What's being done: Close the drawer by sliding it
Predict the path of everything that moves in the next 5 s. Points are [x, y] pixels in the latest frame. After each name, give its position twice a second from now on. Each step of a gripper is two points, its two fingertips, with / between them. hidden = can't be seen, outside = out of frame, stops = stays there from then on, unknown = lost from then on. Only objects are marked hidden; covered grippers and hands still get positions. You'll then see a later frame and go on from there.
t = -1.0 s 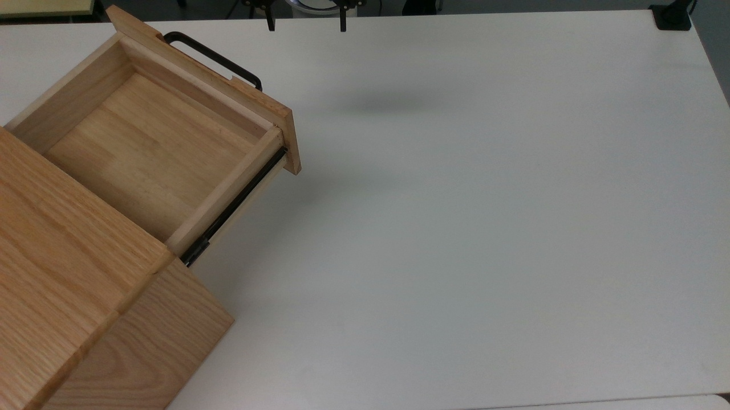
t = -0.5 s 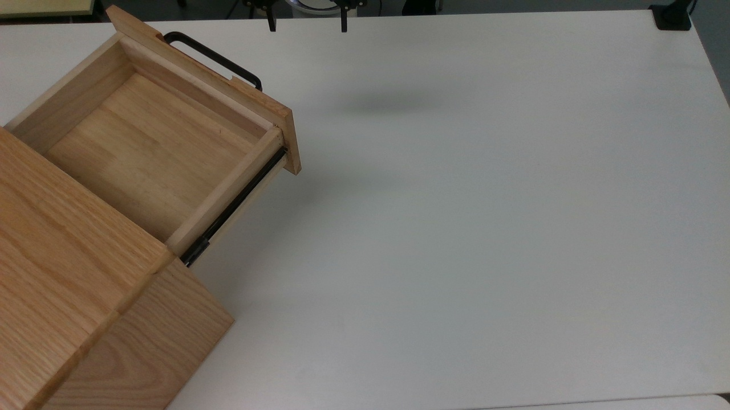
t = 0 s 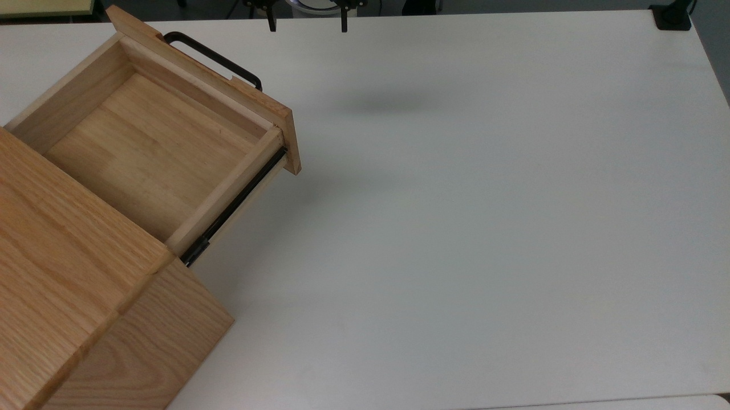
wooden drawer with black handle: [156, 143] [156, 143] [156, 143] [156, 143] [137, 161] [91, 207] [33, 267] [29, 271] stops
gripper: [278, 33]/[342, 34] [271, 30]/[335, 33] [250, 29]/[304, 41] [242, 65]/[256, 72] [227, 88]/[233, 91] [175, 122]/[181, 126] [117, 175]/[122, 180] [113, 192]/[120, 199] [140, 153]/[148, 159] [227, 67]/[247, 78] [273, 31]/[333, 56]

